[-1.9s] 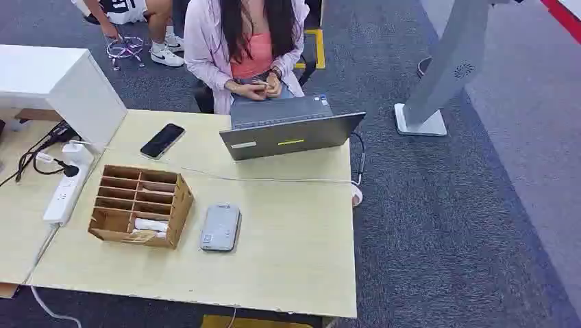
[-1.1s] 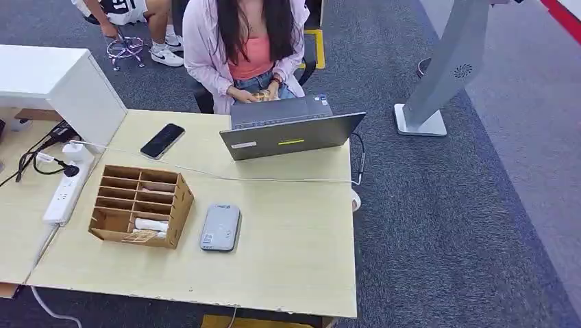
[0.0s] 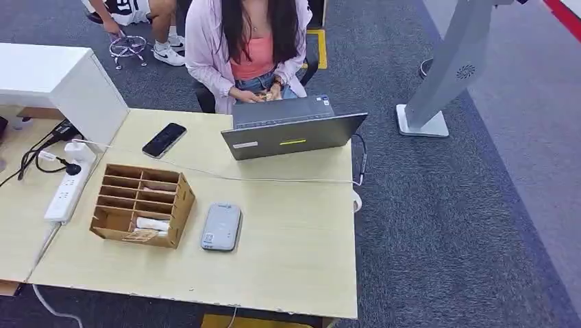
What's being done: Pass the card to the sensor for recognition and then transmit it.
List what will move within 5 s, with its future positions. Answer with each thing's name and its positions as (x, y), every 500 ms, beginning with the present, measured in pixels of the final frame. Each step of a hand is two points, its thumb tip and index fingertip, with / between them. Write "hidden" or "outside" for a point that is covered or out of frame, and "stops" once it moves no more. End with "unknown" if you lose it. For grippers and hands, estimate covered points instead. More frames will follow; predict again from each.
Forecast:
yellow patterned card: (266, 97) (262, 98) (217, 91) (108, 96) (47, 119) (34, 127) (38, 128) (89, 133) (163, 151) (188, 174) (214, 197)
five-fingered robot hand: outside outside outside (27, 156)/(0, 130) (33, 146)/(0, 119) (31, 139)/(5, 113) (34, 134)/(19, 116) (84, 138)/(79, 128) (157, 153)/(154, 144) (183, 177)/(182, 167) (209, 200)/(209, 190)
human hand on the left: (260, 97)/(257, 102) (261, 95)/(253, 102) (220, 88)/(219, 98) (116, 82)/(111, 88) (62, 101)/(54, 105) (54, 112)/(40, 116) (77, 121)/(64, 124) (117, 128)/(110, 130) (123, 129)/(117, 133) (125, 130)/(119, 134) (126, 132)/(122, 135)
bystander's hand: (121, 33)/(118, 39) (120, 34)/(116, 40) (109, 29)/(106, 36) (94, 22)/(91, 29) (86, 20)/(83, 26) (84, 20)/(81, 27) (79, 21)/(75, 29) (67, 20)/(62, 28) (61, 17)/(56, 24) (63, 15)/(58, 23) (64, 13)/(59, 21)

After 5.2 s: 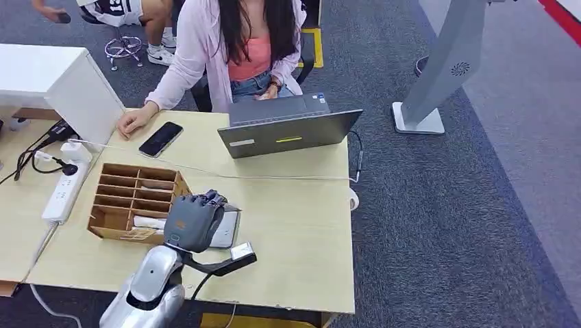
yellow patterned card: (224, 207) (225, 215) (212, 211) (207, 202) (202, 193) (132, 141) (63, 88) (71, 96) (98, 118) (125, 140) (131, 144)
five-fingered robot hand: (220, 209)/(221, 199) (222, 217)/(223, 207) (209, 214)/(209, 203) (204, 204)/(204, 194) (199, 195)/(199, 185) (128, 144)/(125, 133) (58, 93)/(52, 80) (59, 104)/(46, 81) (79, 131)/(58, 94) (99, 158)/(69, 108) (125, 203)/(107, 150)
human hand on the left: (127, 132)/(123, 135) (127, 132)/(123, 136) (127, 132)/(123, 136) (128, 132)/(124, 136) (128, 132)/(124, 136) (97, 107)/(93, 115) (66, 82)/(62, 94) (80, 92)/(76, 103) (106, 111)/(102, 119) (132, 130)/(127, 135) (137, 133)/(131, 137)
bystander's hand: (64, 12)/(60, 21) (80, 12)/(74, 22) (79, 14)/(74, 24) (79, 16)/(74, 24) (79, 17)/(74, 25) (79, 21)/(74, 28) (78, 24)/(74, 31) (83, 26)/(79, 34) (88, 29)/(85, 36) (94, 31)/(91, 38) (103, 30)/(100, 37)

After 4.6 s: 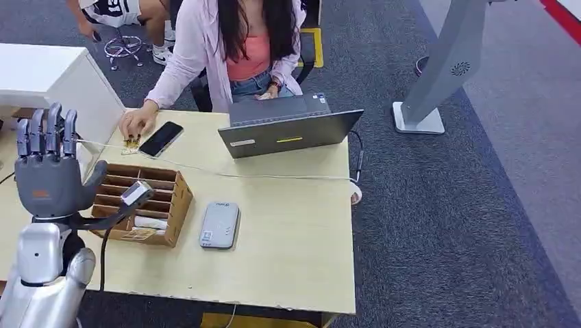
pale patterned card: (138, 234) (138, 234) (138, 234) (138, 234) (138, 234) (138, 234) (138, 234) (140, 232) (141, 230) (126, 204) (105, 161)
five-fingered robot hand: (103, 163)/(72, 111) (130, 213)/(116, 160) (158, 264)/(161, 209) (158, 267)/(161, 214) (147, 260)/(143, 207) (134, 252)/(124, 199) (137, 253)/(127, 201) (134, 240)/(127, 213) (131, 233)/(130, 221) (115, 207)/(112, 198) (92, 163)/(89, 153)
bystander's hand: (95, 32)/(93, 39) (104, 29)/(101, 36) (113, 27)/(110, 34) (119, 32)/(115, 38) stops

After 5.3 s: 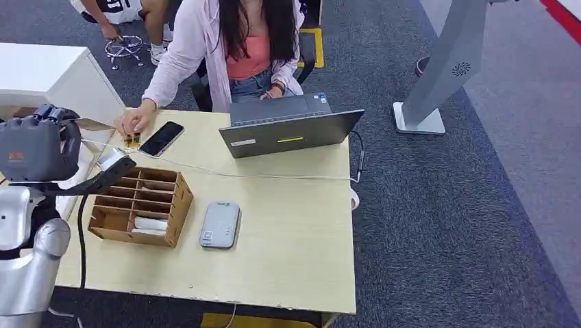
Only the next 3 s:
yellow patterned card: (132, 143) (132, 143) (132, 143) (132, 143) (132, 143) (120, 149) (133, 146)
pale patterned card: (92, 124) (93, 121) (63, 76) (112, 110) (129, 146) (118, 152) (130, 149)
five-fingered robot hand: (74, 125)/(74, 114) (72, 122)/(72, 112) (23, 67)/(20, 53) (7, 72)/(0, 52) outside outside outside
human hand on the left: (138, 131)/(130, 135) (85, 91)/(83, 135) (76, 79)/(64, 91) (113, 105)/(106, 107) (140, 130)/(133, 134) (125, 135)/(118, 140) (144, 135)/(130, 141)
bystander's hand: (119, 35)/(115, 41) (119, 35)/(115, 41) (119, 35)/(115, 41) (120, 35)/(116, 41) (121, 36)/(117, 42) (107, 41)/(103, 46) (121, 39)/(117, 44)

